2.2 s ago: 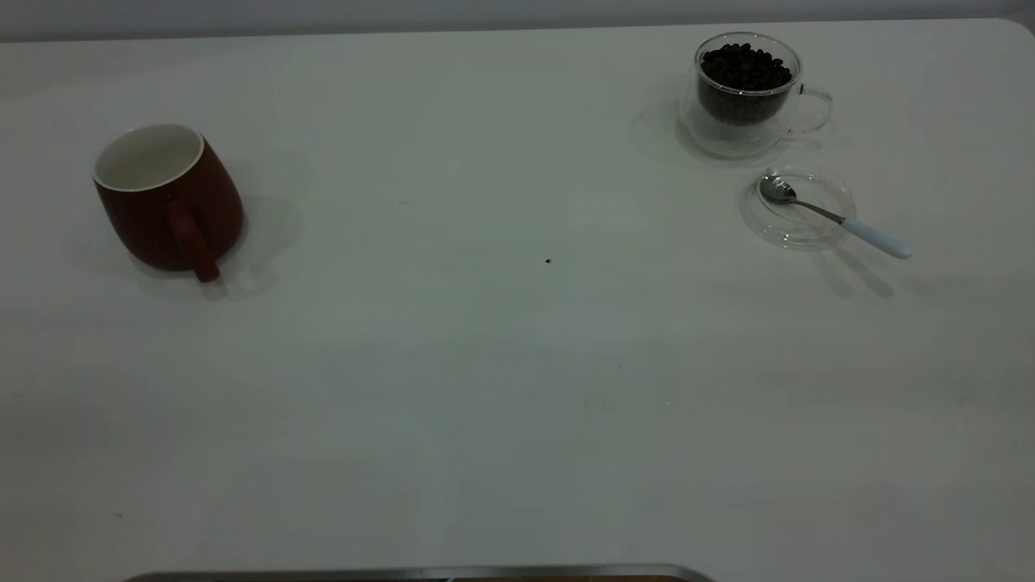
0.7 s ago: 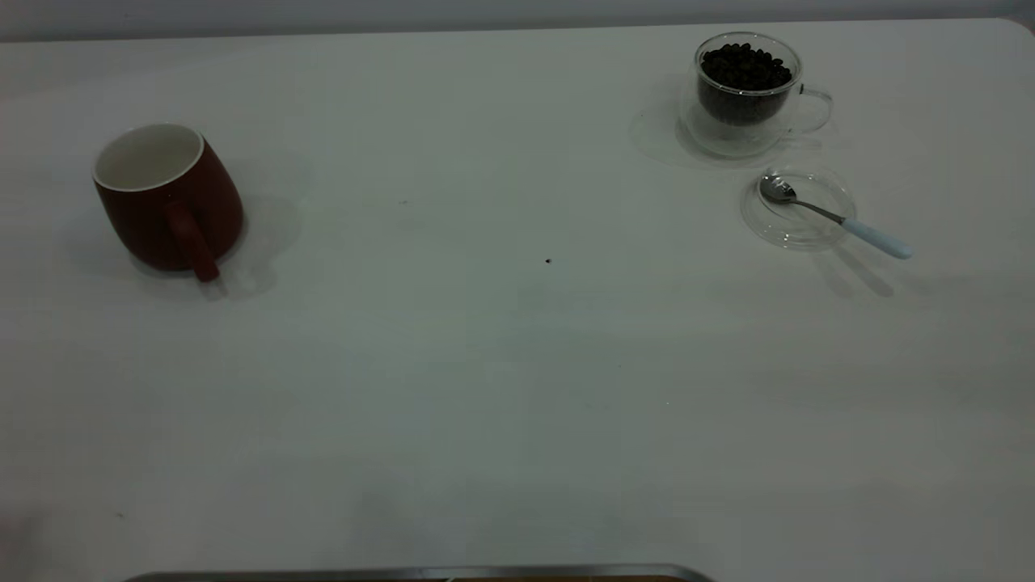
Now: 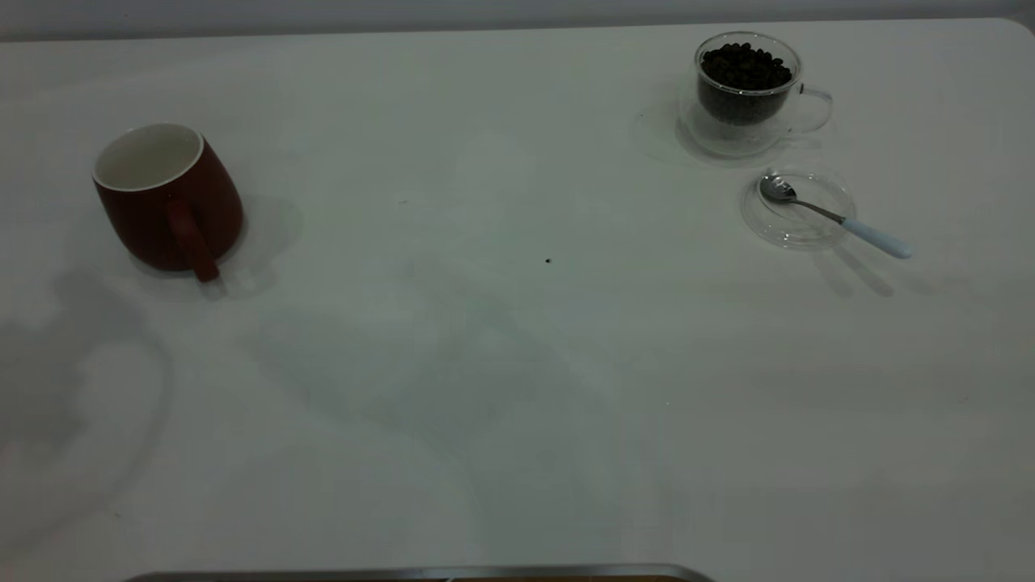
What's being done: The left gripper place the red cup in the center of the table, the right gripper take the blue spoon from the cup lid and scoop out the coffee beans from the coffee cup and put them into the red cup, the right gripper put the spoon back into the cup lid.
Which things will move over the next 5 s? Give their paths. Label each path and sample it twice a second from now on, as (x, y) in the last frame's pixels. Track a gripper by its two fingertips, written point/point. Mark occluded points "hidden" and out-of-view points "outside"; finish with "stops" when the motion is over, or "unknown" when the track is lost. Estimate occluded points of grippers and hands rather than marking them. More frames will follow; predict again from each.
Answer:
red cup: (170, 200) (170, 200) (192, 200) (219, 200) (246, 200) (317, 195) (388, 189) (445, 184) stops
robot's left gripper: outside outside outside (93, 165)/(85, 215) (191, 171)/(180, 222) (299, 146)/(295, 199) (377, 159)/(377, 205) outside/(290, 20) outside outside outside

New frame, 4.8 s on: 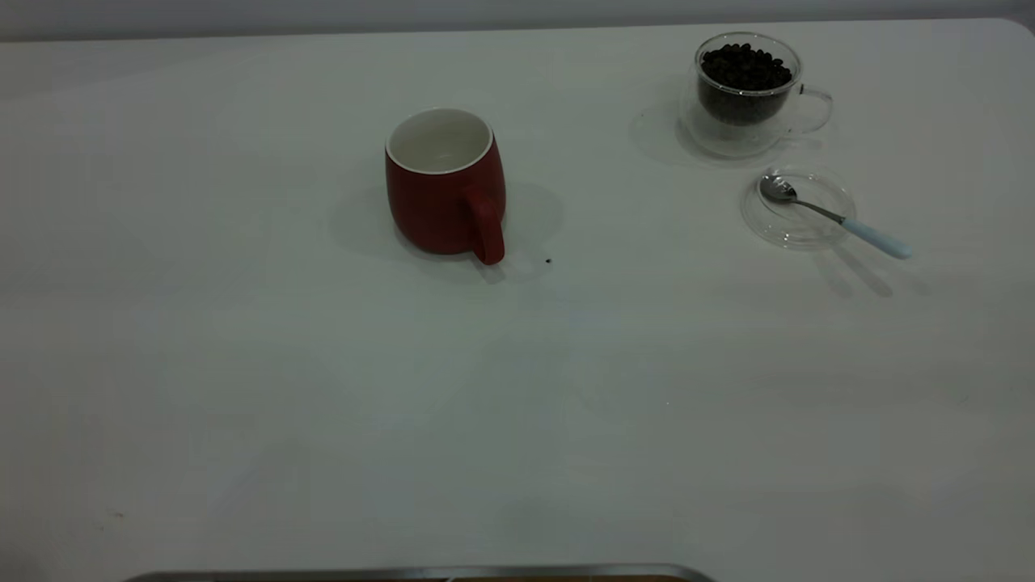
robot's right gripper: outside outside outside outside outside outside outside (938, 44)/(1000, 116) (899, 161)/(951, 231) (916, 172)/(955, 247) (950, 174)/(976, 251)

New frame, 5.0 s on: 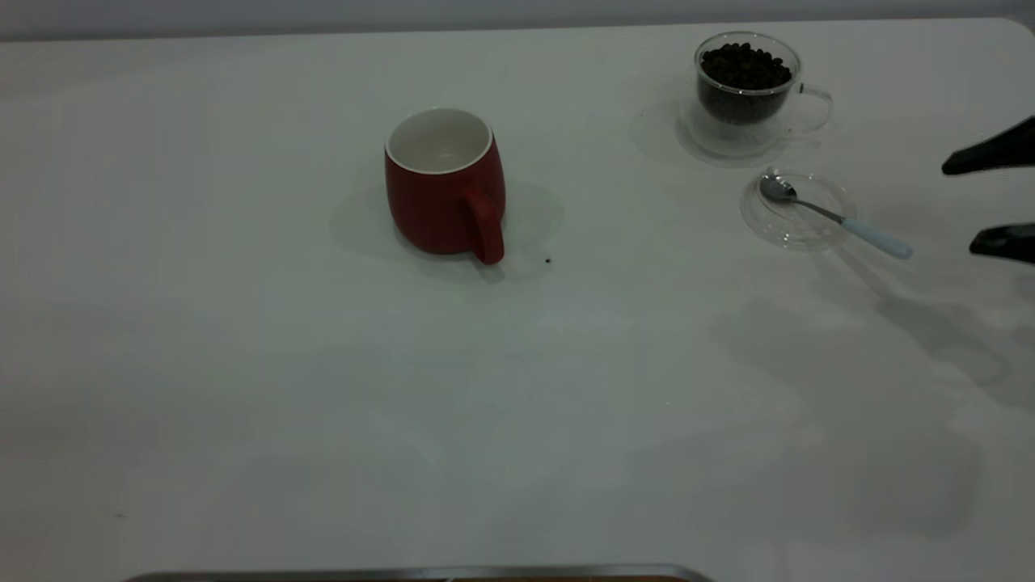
robot's right gripper: (952, 169)/(978, 246) (925, 234)/(943, 309) (920, 227)/(936, 298) (912, 232)/(927, 301) (864, 221)/(878, 288) (833, 224)/(848, 291) (834, 204)/(849, 269) (839, 194)/(856, 258) (852, 197)/(868, 261) (874, 206)/(888, 260) (879, 222)/(889, 257)

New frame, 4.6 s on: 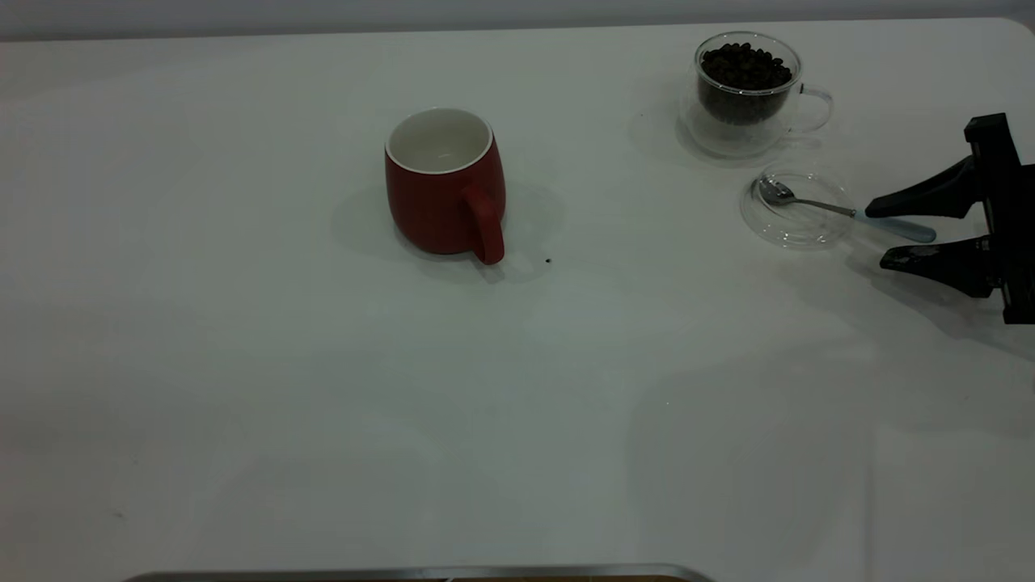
blue-handled spoon: (846, 212) (845, 210) (845, 208) (848, 203) (865, 196) (862, 202) (859, 199) (868, 158) (868, 94) (828, 67) (814, 68)
robot's right gripper: (875, 210)/(888, 259) (879, 224)/(889, 256) (880, 228)/(888, 252) (882, 225)/(888, 244) (904, 212)/(906, 227) (897, 226)/(899, 237) (891, 217)/(892, 227) (914, 185)/(915, 196) (912, 94)/(913, 105) (851, 84)/(856, 93) (860, 104)/(867, 111)

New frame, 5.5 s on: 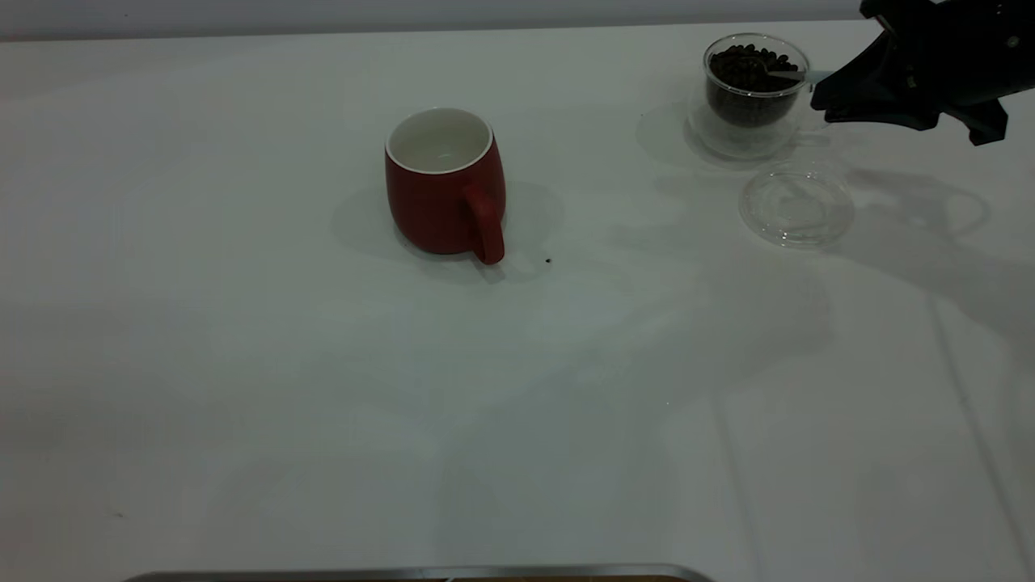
blue-handled spoon: (805, 76) (805, 79) (817, 81) (826, 81) (822, 83) (809, 86) (798, 86) (800, 66) (803, 47) (707, 65) (587, 98)
robot's right gripper: (822, 102)/(829, 109) (827, 96)/(833, 104) (841, 100)/(845, 110) (849, 96)/(853, 106) (843, 102)/(846, 112) (836, 90)/(839, 102) (816, 97)/(817, 109) (834, 67)/(834, 79) (834, 54)/(834, 67) (733, 77)/(735, 90) (610, 121)/(613, 133)

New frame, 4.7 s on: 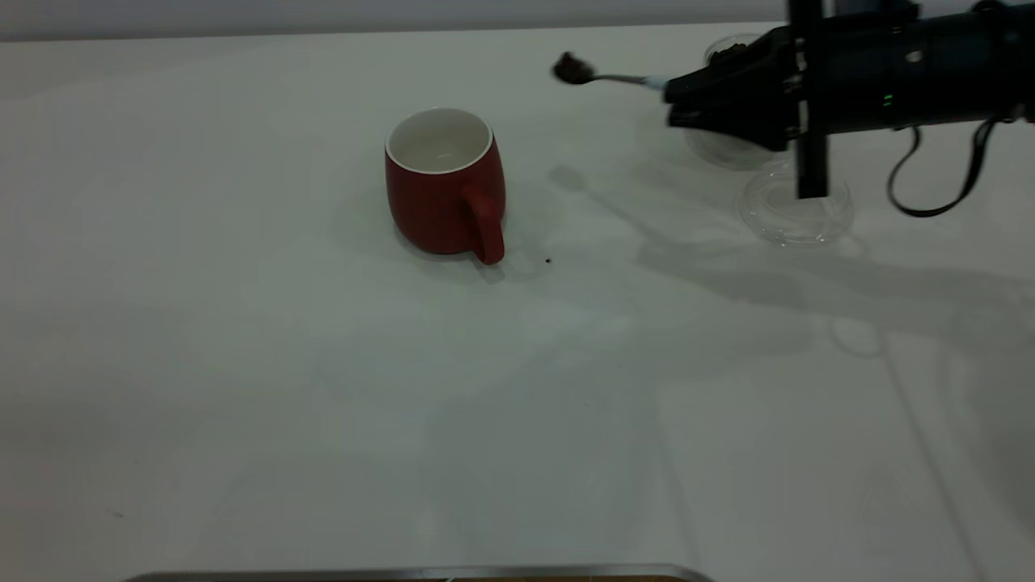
blue-handled spoon: (644, 81) (543, 112) (531, 129) (515, 137) (496, 130) (556, 116) (684, 107) (785, 139) (841, 173) (874, 192) (871, 184)
robot's right gripper: (673, 96)/(675, 109) (576, 131)/(580, 143) (544, 150)/(549, 160) (552, 164)/(558, 171) (554, 182)/(560, 184) (567, 113)/(571, 122) (717, 136)/(720, 147) (813, 150)/(815, 162) (866, 192)/(869, 204) (890, 206)/(894, 217) (894, 197)/(899, 208)

